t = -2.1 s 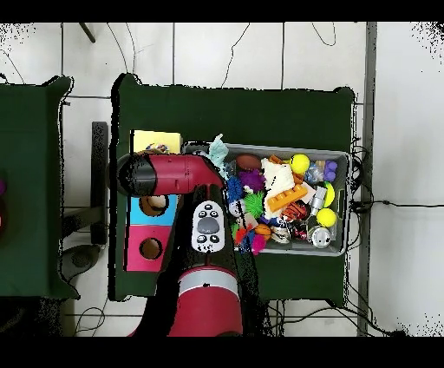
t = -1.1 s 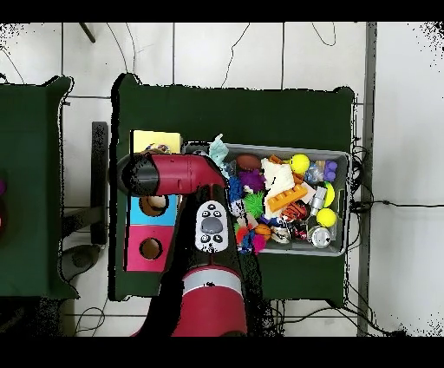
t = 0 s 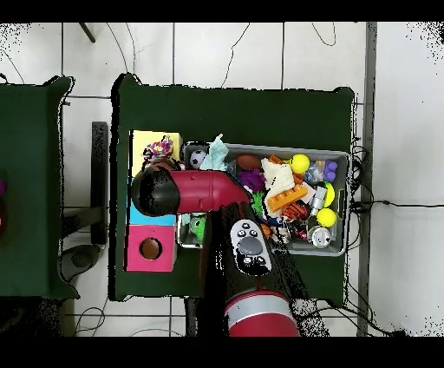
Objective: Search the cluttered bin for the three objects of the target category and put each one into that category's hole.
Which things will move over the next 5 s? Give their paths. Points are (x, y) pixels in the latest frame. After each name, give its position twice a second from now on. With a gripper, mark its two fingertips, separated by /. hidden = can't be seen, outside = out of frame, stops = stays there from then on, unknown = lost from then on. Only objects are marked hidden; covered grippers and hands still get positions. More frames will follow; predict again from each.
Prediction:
gripper: (168, 162)/(168, 162) (168, 163)/(168, 163) (168, 162)/(170, 162) (159, 163)/(173, 161) (159, 163)/(173, 161) (168, 167)/(182, 166) (187, 179)/(201, 178) (192, 192)/(206, 192) (214, 195)/(230, 196) (252, 201)/(268, 205) (250, 204)/(266, 208)

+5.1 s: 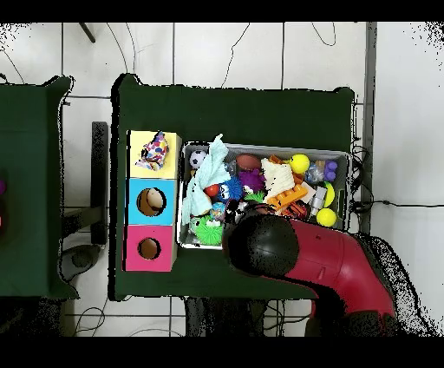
gripper: (244, 203)/(260, 206) (227, 199)/(243, 201) (216, 197)/(232, 197) (199, 190)/(216, 188) (196, 177)/(196, 177) (193, 175)/(193, 175) (183, 158)/(183, 158) (170, 139)/(170, 139) (166, 145)/(166, 145) (165, 151)/(165, 151) (173, 153)/(173, 153)

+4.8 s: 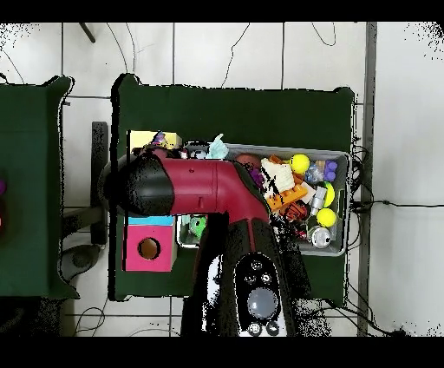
gripper: (169, 150)/(169, 150) (173, 155)/(173, 155) (172, 158)/(172, 158) (174, 160)/(174, 160) (182, 165)/(182, 165) (181, 168)/(181, 168) (185, 171)/(185, 171) (186, 170)/(186, 170) (185, 165)/(185, 165) (180, 155)/(180, 155) (177, 133)/(177, 133)

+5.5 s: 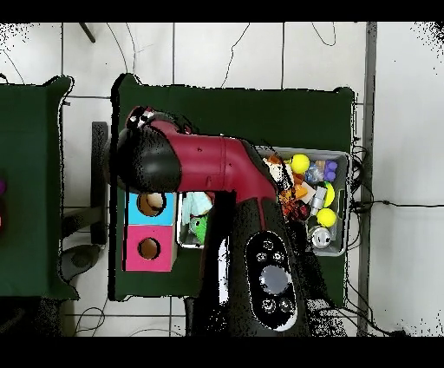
gripper: (167, 113)/(167, 113) (163, 107)/(163, 107) (167, 114)/(167, 114) (171, 118)/(171, 118) (172, 119)/(172, 119) (174, 117)/(174, 117) (172, 111)/(172, 111) (176, 117)/(176, 117) (182, 136)/(182, 136) (181, 135)/(181, 135) (178, 134)/(178, 134)

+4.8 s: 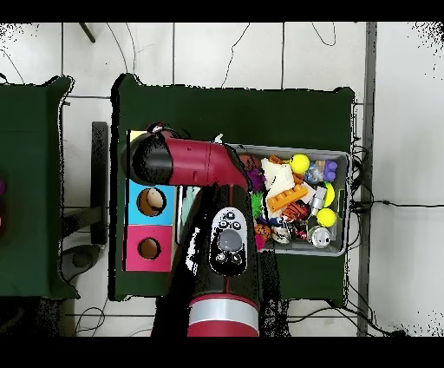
gripper: (179, 134)/(179, 134) (179, 138)/(179, 138) (182, 139)/(182, 139) (179, 142)/(179, 142) (182, 153)/(182, 153) (176, 164)/(176, 164) (164, 172)/(164, 172) (142, 174)/(142, 174) (131, 176)/(131, 176) (134, 179)/(134, 179) (140, 175)/(140, 175)

